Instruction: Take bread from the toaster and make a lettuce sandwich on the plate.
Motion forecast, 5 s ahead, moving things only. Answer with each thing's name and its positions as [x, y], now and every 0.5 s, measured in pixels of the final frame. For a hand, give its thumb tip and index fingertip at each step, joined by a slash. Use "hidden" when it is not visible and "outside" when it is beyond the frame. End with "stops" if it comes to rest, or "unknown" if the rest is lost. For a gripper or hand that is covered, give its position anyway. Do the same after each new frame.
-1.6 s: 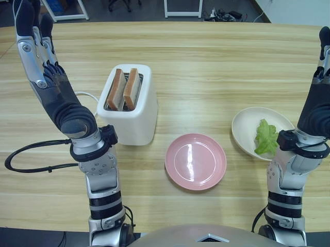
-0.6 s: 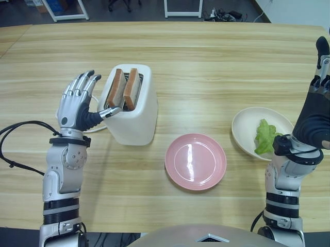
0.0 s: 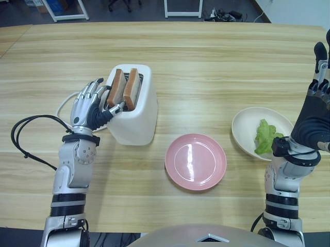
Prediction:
slice of white bread: [118, 94] [111, 84] [107, 71] [128, 62] [193, 125] [196, 150] [196, 155] stops
green lettuce leaf: [270, 139] [270, 139] [270, 139] [270, 139] [270, 139] [270, 139] [270, 139] [270, 139] [270, 140] [271, 138] [273, 132]
pink plate: [195, 162] [195, 162] [195, 162] [195, 162] [196, 161] [196, 156] stops
left robot hand: [123, 104]/[110, 87] [108, 88]/[97, 78] [97, 70]/[87, 64] [117, 64]/[110, 52] [190, 132]/[191, 117] [191, 172]/[205, 147] [176, 154]/[177, 98] [143, 158]/[115, 52] [134, 169]/[101, 50] [139, 168]/[113, 54] [141, 166]/[118, 54]
right robot hand: [329, 149]/[320, 44] [329, 151]/[321, 46] [329, 152]/[322, 48] [329, 150]/[321, 48] [329, 145]/[320, 44] [329, 146]/[321, 45] [315, 125]/[324, 54] [278, 138]/[287, 107] [274, 158]/[273, 129] [271, 154]/[271, 130] [272, 142]/[273, 129]

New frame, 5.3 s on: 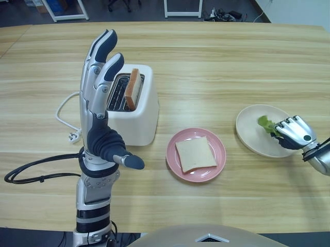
slice of white bread: [196, 154] [195, 158] [195, 161] [195, 164] [198, 166] [200, 169] stops
green lettuce leaf: [274, 129] [242, 136] [211, 143] [193, 149] [194, 151] [194, 153] [194, 155] [196, 165] stops
pink plate: [196, 155] [196, 158] [195, 162] [196, 165] [198, 167] [201, 169] stops
left robot hand: [143, 165]/[121, 55] [144, 161]/[122, 50] [145, 156]/[123, 45] [146, 153]/[124, 42] [147, 153]/[126, 42] [147, 153]/[127, 43] [147, 151]/[126, 43] [146, 150]/[125, 42] [146, 151]/[123, 39] [138, 125]/[118, 55] [138, 103]/[118, 79]
right robot hand: [272, 135]/[275, 128] [245, 143]/[242, 135] [218, 151]/[209, 142] [202, 156]/[189, 145] [203, 156]/[188, 140] [203, 156]/[187, 136] [205, 158]/[187, 137] [209, 170]/[189, 150] [219, 180]/[199, 150] outside [294, 152]/[328, 67]

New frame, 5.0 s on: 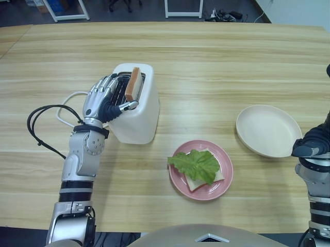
slice of white bread: [135, 90] [139, 88] [138, 86] [135, 79] [147, 72] [191, 134] [206, 144] [203, 155] [201, 163] [199, 167] [197, 168]
left robot hand: [138, 103]/[118, 79] [151, 102]/[134, 77] [142, 94]/[132, 78] [135, 82]/[126, 69] [143, 71]/[139, 51] [189, 140]/[194, 127] [195, 161]/[208, 142] [196, 171]/[209, 157] [195, 180]/[208, 169] [190, 187]/[204, 176] [178, 194]/[188, 186]
right robot hand: [294, 152]/[328, 67] [272, 150]/[306, 76] [266, 150]/[298, 80] [263, 150]/[294, 80] [263, 150]/[292, 81] [256, 149]/[277, 80] [233, 146]/[226, 107] [235, 163]/[217, 127] [235, 178]/[210, 147] [231, 190]/[208, 166] [236, 198]/[220, 181]

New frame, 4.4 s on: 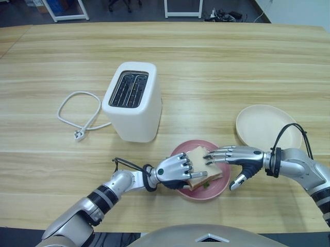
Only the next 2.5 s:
slice of white bread: [200, 170] [198, 171] [197, 171] [196, 171] [196, 147] [196, 140]
slice of white bread: [199, 167] [198, 168] [196, 169] [195, 169] [196, 143] [196, 136]
green lettuce leaf: [194, 169] [193, 170] [193, 170] [192, 170] [193, 144] [193, 138]
pink plate: [200, 170] [198, 171] [197, 171] [197, 171] [197, 146] [197, 139]
left robot hand: [193, 185]/[207, 174] [180, 193]/[191, 184] [168, 200]/[175, 194] [161, 201]/[166, 196] [170, 165]/[173, 159] [95, 154]/[79, 52]
right robot hand: [230, 189]/[206, 163] [235, 196]/[218, 178] [240, 204]/[229, 193] [236, 204]/[231, 200] [216, 174]/[213, 169] [307, 146]/[294, 58]

